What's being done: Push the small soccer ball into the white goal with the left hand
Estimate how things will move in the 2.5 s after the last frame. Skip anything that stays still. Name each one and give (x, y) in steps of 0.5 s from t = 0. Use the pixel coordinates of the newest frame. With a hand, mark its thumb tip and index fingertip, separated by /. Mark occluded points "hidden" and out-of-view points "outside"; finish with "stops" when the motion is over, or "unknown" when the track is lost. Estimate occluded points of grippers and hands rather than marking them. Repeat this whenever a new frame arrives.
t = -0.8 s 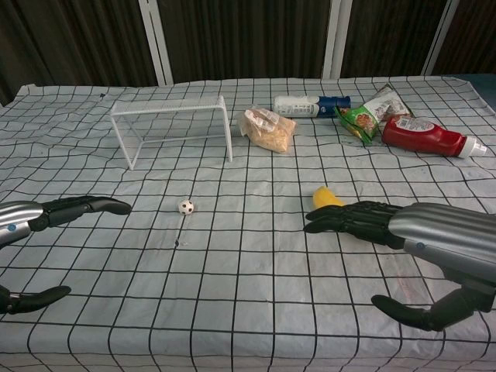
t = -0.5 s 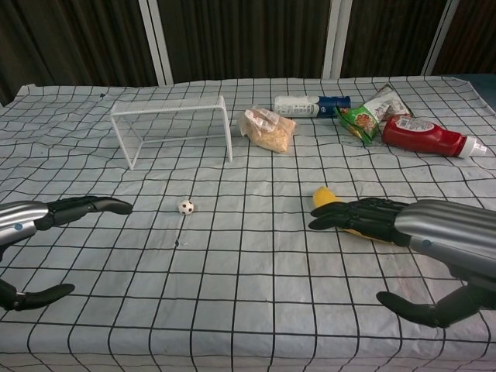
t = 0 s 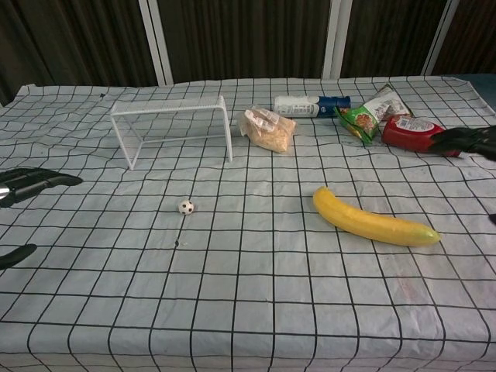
small black and white soccer ball: (186, 207) (186, 207) (186, 207) (186, 207) (188, 176) (189, 153)
left robot hand: (36, 247)/(81, 181) (84, 250)/(102, 248) (133, 233)/(142, 249) (161, 221)/(168, 238) (156, 183)/(167, 166) (107, 140)/(121, 76)

